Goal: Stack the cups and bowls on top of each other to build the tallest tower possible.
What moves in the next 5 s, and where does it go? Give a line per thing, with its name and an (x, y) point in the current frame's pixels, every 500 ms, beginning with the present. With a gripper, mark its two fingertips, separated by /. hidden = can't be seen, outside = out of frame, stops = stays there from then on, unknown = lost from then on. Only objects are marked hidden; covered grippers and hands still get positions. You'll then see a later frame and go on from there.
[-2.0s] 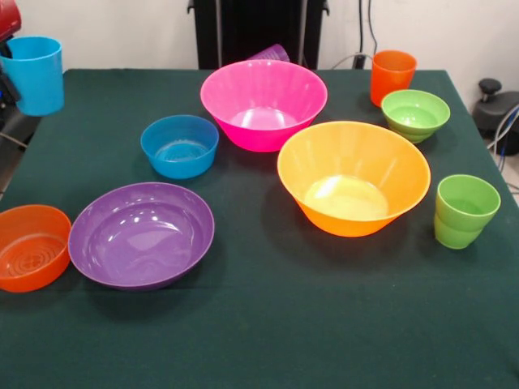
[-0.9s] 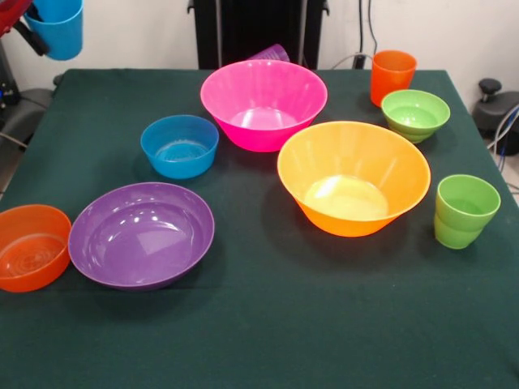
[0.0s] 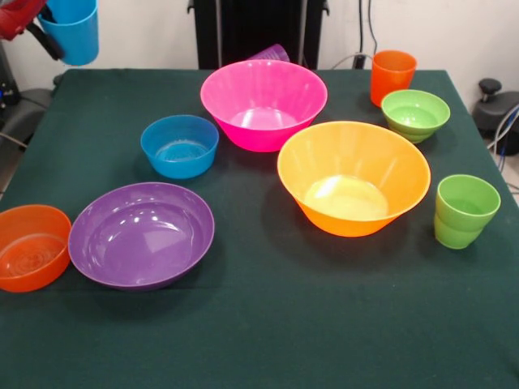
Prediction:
blue cup: (71, 25) (88, 49) (97, 55) (100, 53) (105, 49) (110, 26) (112, 23) (125, 30) (155, 42) (195, 54) (228, 63)
gripper: (59, 53)/(59, 53) (74, 74)/(74, 74) (85, 79)/(85, 79) (85, 77)/(85, 77) (89, 71)/(89, 71) (94, 47)/(94, 47) (93, 43)/(93, 43) (104, 49)/(104, 49) (137, 62)/(137, 62) (177, 73)/(177, 73) (206, 81)/(206, 81)

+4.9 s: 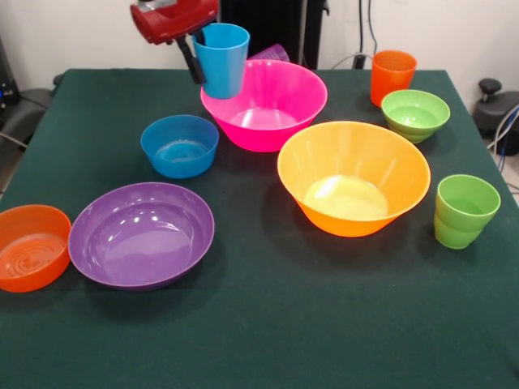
blue cup: (221, 61) (256, 71) (279, 71) (281, 86) (278, 101) (268, 115) (264, 122) (267, 127) (268, 128) (271, 125) (273, 112)
large yellow bowl: (354, 178) (354, 178) (354, 178) (354, 178) (354, 178) (353, 177) (349, 170) (343, 166) (339, 165) (342, 169) (351, 177)
gripper: (199, 77)/(199, 77) (233, 88)/(233, 88) (258, 88)/(258, 88) (274, 101)/(274, 101) (261, 120)/(261, 120) (250, 134)/(250, 134) (243, 141)/(243, 141) (246, 146)/(246, 146) (250, 147)/(250, 147) (249, 146)/(249, 146) (257, 133)/(257, 133)

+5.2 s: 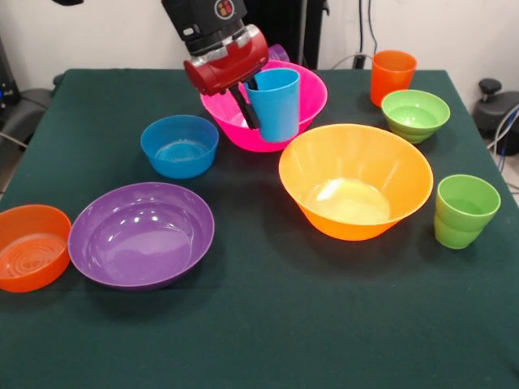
blue cup: (273, 105) (255, 94) (248, 89) (251, 86) (253, 88) (247, 92) (244, 92) (249, 94) (251, 110) (251, 143) (250, 166)
gripper: (256, 125)/(256, 125) (238, 112)/(238, 112) (232, 107)/(232, 107) (234, 104)/(234, 104) (237, 105)/(237, 105) (230, 109)/(230, 109) (227, 108)/(227, 108) (231, 110)/(231, 110) (232, 124)/(232, 124) (228, 169)/(228, 169) (229, 187)/(229, 187)

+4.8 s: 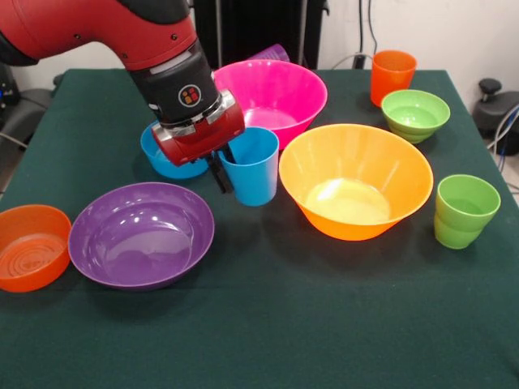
blue cup: (251, 165) (244, 164) (229, 159) (220, 155) (214, 150) (213, 147) (212, 146) (215, 150) (227, 156) (239, 160) (243, 161)
gripper: (228, 185)/(228, 185) (226, 186)/(226, 186) (206, 178)/(206, 178) (196, 171)/(196, 171) (190, 170)/(190, 170) (190, 164)/(190, 164) (189, 162)/(189, 162) (190, 165)/(190, 165) (200, 172)/(200, 172) (218, 178)/(218, 178) (217, 177)/(217, 177)

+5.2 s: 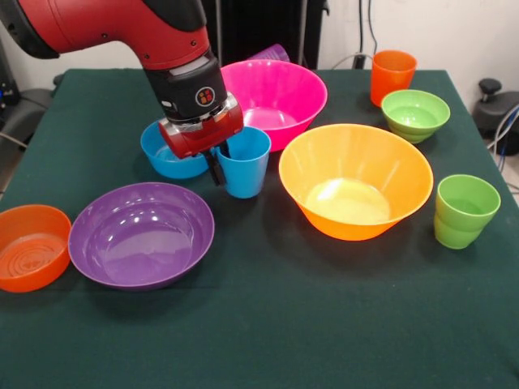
gripper: (220, 179)/(220, 179) (226, 178)/(226, 178) (227, 178)/(227, 178) (226, 178)/(226, 178) (226, 178)/(226, 178) (226, 178)/(226, 178) (227, 178)/(227, 178) (226, 178)/(226, 178) (226, 178)/(226, 178) (222, 179)/(228, 176) (212, 184)/(237, 171)

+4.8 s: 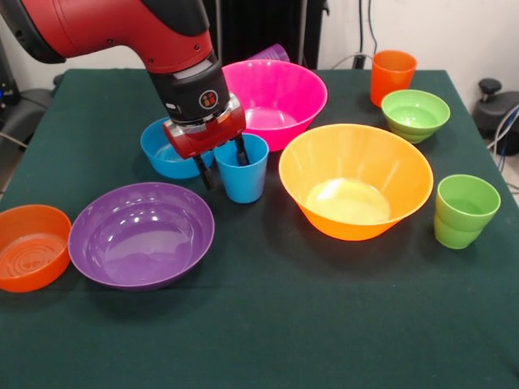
blue cup: (242, 168) (244, 168) (244, 168) (244, 168) (251, 165) (252, 164) (247, 165) stops
gripper: (212, 184)/(237, 171) (211, 183)/(236, 171) (210, 183)/(235, 170) (215, 179)/(239, 166) (224, 169)/(248, 155) (226, 148)/(251, 134) (224, 137)/(249, 123) (237, 110)/(264, 96) (242, 34)/(271, 17) outside (154, 4)/outside

